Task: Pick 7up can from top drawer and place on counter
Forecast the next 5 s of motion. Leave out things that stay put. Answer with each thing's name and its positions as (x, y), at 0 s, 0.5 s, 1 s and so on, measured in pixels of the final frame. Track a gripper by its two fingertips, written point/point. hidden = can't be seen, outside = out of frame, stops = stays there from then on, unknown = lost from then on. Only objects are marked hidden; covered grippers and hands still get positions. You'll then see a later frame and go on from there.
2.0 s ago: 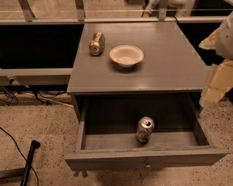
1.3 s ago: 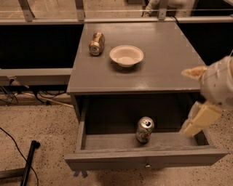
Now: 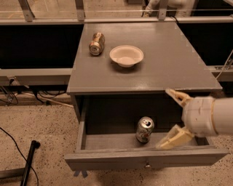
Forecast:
white robot gripper with yellow fingers: (166, 90)/(157, 146) (164, 106)/(151, 157) (161, 111)/(146, 159) (159, 110)/(144, 157) (161, 108)/(144, 152) (161, 106)/(144, 148) (161, 106)/(143, 146) (160, 107)/(140, 145) (156, 110)/(135, 146) (147, 116)/(134, 136) (142, 118)/(132, 133)

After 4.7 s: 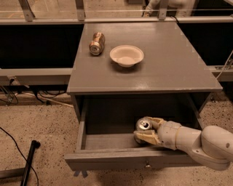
silver 7up can: (143, 131) (139, 131) (142, 122) (147, 108) (153, 94) (164, 80) (175, 66) (177, 70) stops
white robot gripper with yellow fingers: (145, 118)/(134, 133) (140, 118)/(131, 133) (143, 107)/(133, 124) (148, 91)/(139, 109) (154, 74)/(145, 95) (167, 62)/(155, 81) (181, 50)/(166, 66) (184, 54)/(169, 69) (183, 56)/(169, 71) (182, 56)/(167, 71) (187, 51)/(169, 75)

